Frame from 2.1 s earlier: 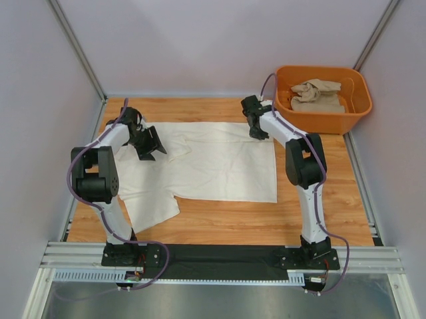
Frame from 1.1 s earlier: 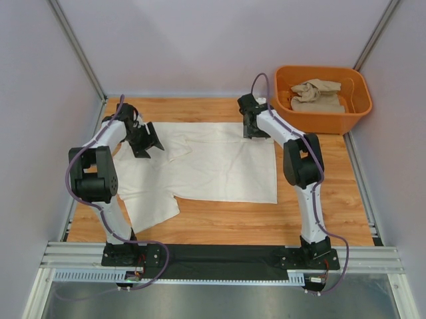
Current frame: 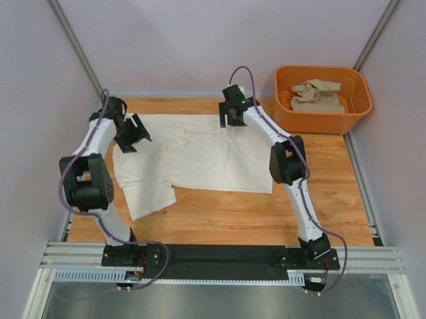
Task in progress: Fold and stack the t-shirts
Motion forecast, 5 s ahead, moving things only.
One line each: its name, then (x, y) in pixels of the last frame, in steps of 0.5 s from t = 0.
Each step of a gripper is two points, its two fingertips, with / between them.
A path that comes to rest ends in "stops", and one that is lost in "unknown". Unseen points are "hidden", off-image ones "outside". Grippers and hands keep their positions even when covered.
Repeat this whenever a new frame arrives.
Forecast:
white t-shirt: (189, 160) (189, 160) (189, 160) (187, 161) (187, 161) (186, 161) (187, 166) (191, 155) (192, 147) stops
robot's left gripper: (137, 150)/(150, 140) (126, 196)/(138, 184) (126, 206)/(136, 196) (132, 202)/(132, 202) (132, 198)/(132, 198) (130, 195)/(130, 195) (129, 202)/(129, 202) (129, 160)/(129, 160) (133, 136)/(133, 136) (139, 135)/(139, 135) (140, 130)/(140, 130)
robot's right gripper: (227, 126)/(245, 124) (245, 157)/(263, 158) (258, 170)/(275, 174) (269, 187)/(275, 191) (265, 192)/(271, 197) (267, 194)/(267, 194) (273, 197)/(273, 197) (267, 165)/(267, 165) (271, 149)/(271, 149) stops

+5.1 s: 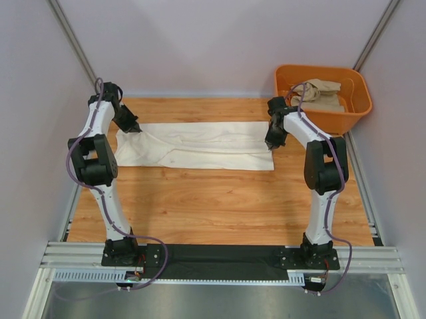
white t-shirt: (194, 146) (193, 146) (193, 146) (195, 150) (197, 156) (198, 159) (199, 163) stops
robot's left gripper: (141, 131)/(141, 131) (123, 141)/(133, 133) (126, 155)/(128, 153) (120, 169)/(122, 167) (114, 164)/(121, 158) (154, 155)/(161, 148) (154, 140)/(162, 135) (173, 136)/(174, 136) (187, 157)/(187, 157) (185, 161)/(185, 161) (186, 156)/(186, 156)
robot's right gripper: (272, 149)/(272, 149) (269, 147)/(281, 150) (251, 149)/(255, 149) (256, 165)/(261, 166) (251, 178)/(261, 179) (250, 167)/(263, 166) (241, 191)/(254, 192) (243, 161)/(257, 163) (251, 159)/(264, 162) (253, 162)/(267, 165) (254, 164)/(267, 167)

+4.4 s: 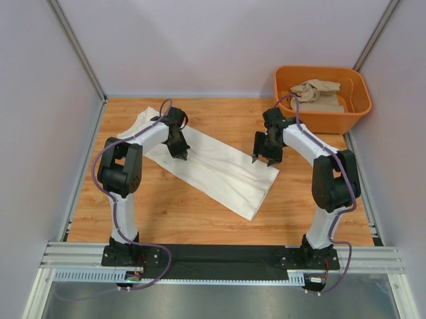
robot's left gripper: (186, 159)/(186, 159) (185, 159)/(185, 159) (189, 150)/(189, 150) (169, 143)/(181, 138) (159, 161)/(169, 156) (164, 143)/(175, 140) (182, 132)/(190, 130) (172, 132)/(182, 129) (157, 218)/(172, 210) (159, 231)/(170, 223) (160, 235)/(169, 228)
robot's right gripper: (254, 162)/(267, 165) (254, 164)/(267, 167) (253, 166)/(267, 169) (238, 168)/(258, 166) (235, 175)/(253, 167) (232, 187)/(251, 180) (195, 215)/(217, 209) (209, 199)/(230, 193) (230, 229)/(240, 229) (224, 227)/(233, 229) (224, 227)/(231, 229)

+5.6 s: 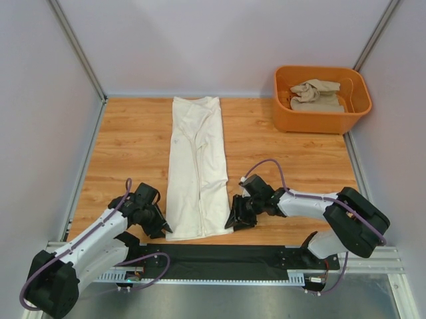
white t-shirt: (198, 170) (198, 161) (198, 152) (199, 144) stops
robot's left gripper: (166, 235)/(170, 231) (168, 233)/(168, 233) (173, 181)/(173, 181) (177, 149)/(177, 149) (173, 148)/(173, 148) (169, 142)/(173, 140) (187, 154)/(189, 153) (166, 150)/(177, 146) (167, 196)/(175, 185) (174, 191)/(177, 180) (176, 186)/(178, 179)
robot's right gripper: (225, 227)/(232, 230) (230, 236)/(230, 236) (224, 173)/(224, 173) (225, 145)/(225, 145) (223, 145)/(223, 145) (225, 144)/(232, 147) (216, 152)/(216, 152) (229, 147)/(242, 150) (230, 175)/(241, 184) (225, 175)/(233, 183) (226, 173)/(231, 180)

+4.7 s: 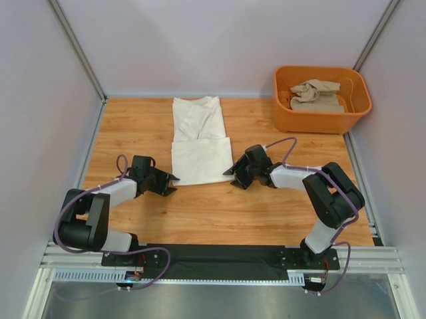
white t-shirt: (201, 142) (201, 142) (200, 153) (203, 187) (203, 184) (200, 171) (202, 162) stops
robot's left gripper: (175, 188)/(178, 179) (177, 182)/(177, 182) (171, 190)/(171, 190) (168, 222)/(168, 222) (167, 206)/(167, 206) (175, 148)/(175, 148) (168, 130)/(179, 123) (187, 134)/(189, 133) (175, 122)/(187, 120) (176, 140)/(186, 138) (179, 142)/(183, 141)
robot's right gripper: (225, 174)/(231, 182) (228, 178)/(228, 179) (232, 190)/(232, 190) (236, 231)/(236, 231) (238, 205)/(238, 205) (234, 158)/(234, 158) (239, 126)/(248, 130) (216, 147)/(218, 147) (226, 148)/(240, 147) (230, 145)/(242, 144) (230, 144)/(232, 144)

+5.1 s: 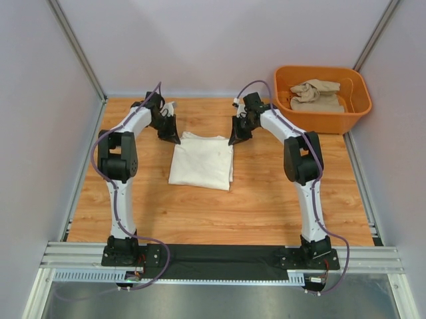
white t-shirt: (202, 161) (202, 156) (208, 152) (208, 152) (208, 152) (208, 152) (208, 152) (210, 157) (189, 147) (151, 130) (139, 119)
robot's left gripper: (180, 143)/(180, 143) (180, 125)/(180, 125) (173, 118)/(185, 116) (172, 132)/(187, 132) (182, 115)/(193, 118) (192, 116)/(203, 121) (197, 127)/(206, 129) (201, 133)/(201, 133) (170, 127)/(170, 127) (131, 108)/(131, 108) (120, 96)/(120, 96)
robot's right gripper: (230, 144)/(230, 144) (233, 138)/(233, 138) (244, 140)/(250, 140) (241, 142)/(255, 142) (241, 159)/(256, 159) (243, 160)/(258, 160) (248, 166)/(263, 167) (251, 168)/(265, 169) (250, 175)/(264, 177) (248, 181)/(261, 184) (249, 184)/(263, 187)

